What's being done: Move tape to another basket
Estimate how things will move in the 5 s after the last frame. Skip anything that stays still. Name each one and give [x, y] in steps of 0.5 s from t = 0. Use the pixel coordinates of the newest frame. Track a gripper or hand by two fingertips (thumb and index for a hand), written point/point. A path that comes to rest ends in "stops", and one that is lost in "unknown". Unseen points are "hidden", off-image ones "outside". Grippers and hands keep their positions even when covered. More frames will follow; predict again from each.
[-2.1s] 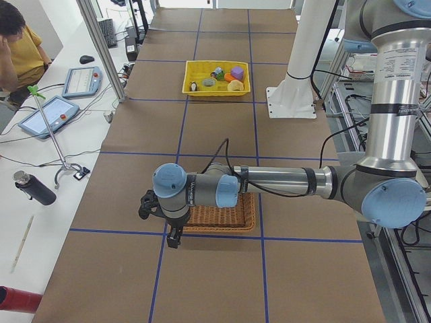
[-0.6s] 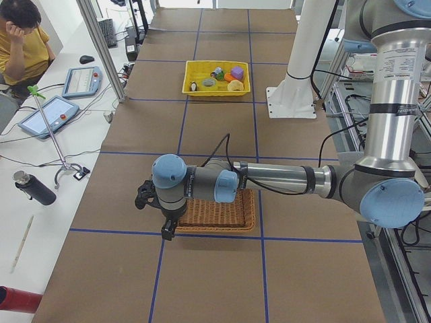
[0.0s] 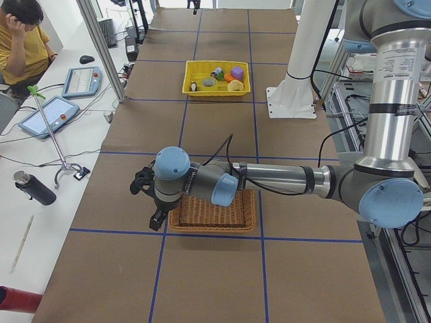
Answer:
yellow tape roll: [209, 83] [209, 83] [209, 83] [209, 83] [209, 83] [209, 83] [210, 83] [205, 76] [201, 72] [198, 73] [189, 89]
hand on the left: [9, 18]/[15, 17] [20, 23]/[26, 24] [32, 36]/[38, 36] [46, 62]/[51, 61] [47, 65]/[52, 63] [47, 65]/[52, 63] [47, 65]/[52, 63] [47, 65]/[52, 63] [47, 66]/[51, 65] [45, 68]/[49, 68] [47, 64]/[52, 63]
robot's left gripper: [158, 226]/[171, 204] [155, 223]/[169, 202] [155, 224]/[170, 203] [157, 226]/[171, 205] [159, 229]/[172, 207] [159, 229]/[173, 208] [159, 229]/[173, 208] [157, 230]/[171, 209] [149, 216]/[161, 195] [149, 187]/[164, 171] [155, 160]/[168, 144]
robot's right gripper: [194, 17]/[188, 12] [200, 33]/[193, 29] [205, 58]/[198, 52] [209, 74]/[204, 67] [211, 80]/[206, 73] [209, 83]/[205, 77] [207, 82]/[206, 81] [203, 77]/[202, 75] [198, 71]/[197, 69] [195, 71]/[194, 70] [186, 85]/[185, 84]

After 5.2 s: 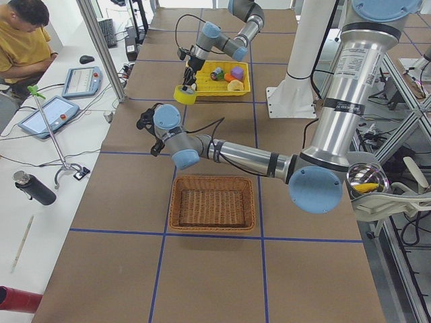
yellow tape roll: [185, 95] [187, 102] [188, 103] [189, 103] [190, 104] [190, 104] [191, 104] [191, 104] [192, 115] [192, 127] [193, 138]
robot's left gripper: [158, 150]/[170, 135] [170, 125]/[180, 109] [176, 115]/[186, 99] [178, 113]/[187, 97] [179, 112]/[188, 96] [182, 110]/[189, 99] [183, 109]/[189, 99] [183, 110]/[189, 100] [181, 112]/[186, 102] [177, 121]/[183, 111] [181, 143]/[186, 132]
robot's right gripper: [183, 90]/[182, 88] [183, 96]/[182, 94] [182, 99]/[181, 97] [183, 99]/[182, 97] [185, 99]/[184, 98] [186, 100]/[185, 99] [190, 99]/[188, 97] [198, 92]/[192, 90] [195, 85]/[190, 82] [177, 72]/[175, 67] [168, 53]/[167, 46]

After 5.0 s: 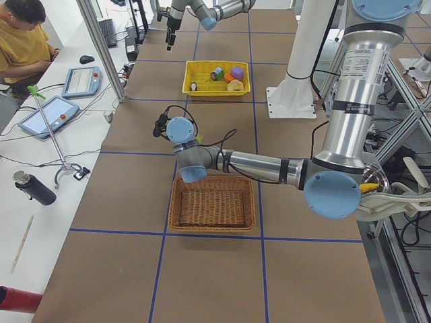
yellow tape roll: [193, 139] [196, 159] [198, 179] [200, 190] [201, 192] [201, 207] hidden hidden hidden hidden hidden
robot's left gripper: [182, 145]/[187, 134] [190, 169]/[193, 157] [199, 192]/[201, 180] [201, 199]/[203, 187] [200, 200]/[203, 187] [200, 207]/[205, 185] [193, 208]/[198, 186] [166, 210]/[175, 187] [151, 226]/[164, 204] [142, 249]/[158, 228] [151, 264]/[163, 238]
robot's right gripper: [168, 51]/[167, 45] [171, 35]/[169, 28] [180, 22]/[176, 15] [189, 10]/[186, 4] [203, 8]/[200, 2] [206, 6]/[204, 0] stops

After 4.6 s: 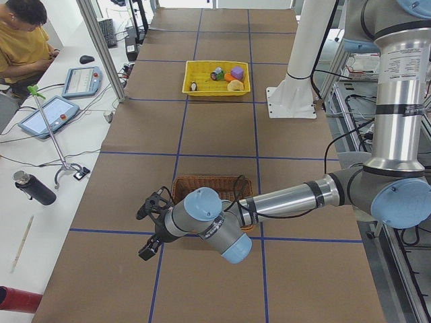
robot's left gripper: [141, 253]/[157, 231] [155, 265]/[165, 239] [157, 259]/[166, 233] [155, 253]/[166, 227] [167, 251]/[176, 226] [177, 252]/[185, 227] [175, 248]/[184, 223] [175, 248]/[185, 223] [177, 249]/[186, 224] [181, 253]/[189, 227] [183, 254]/[191, 229]

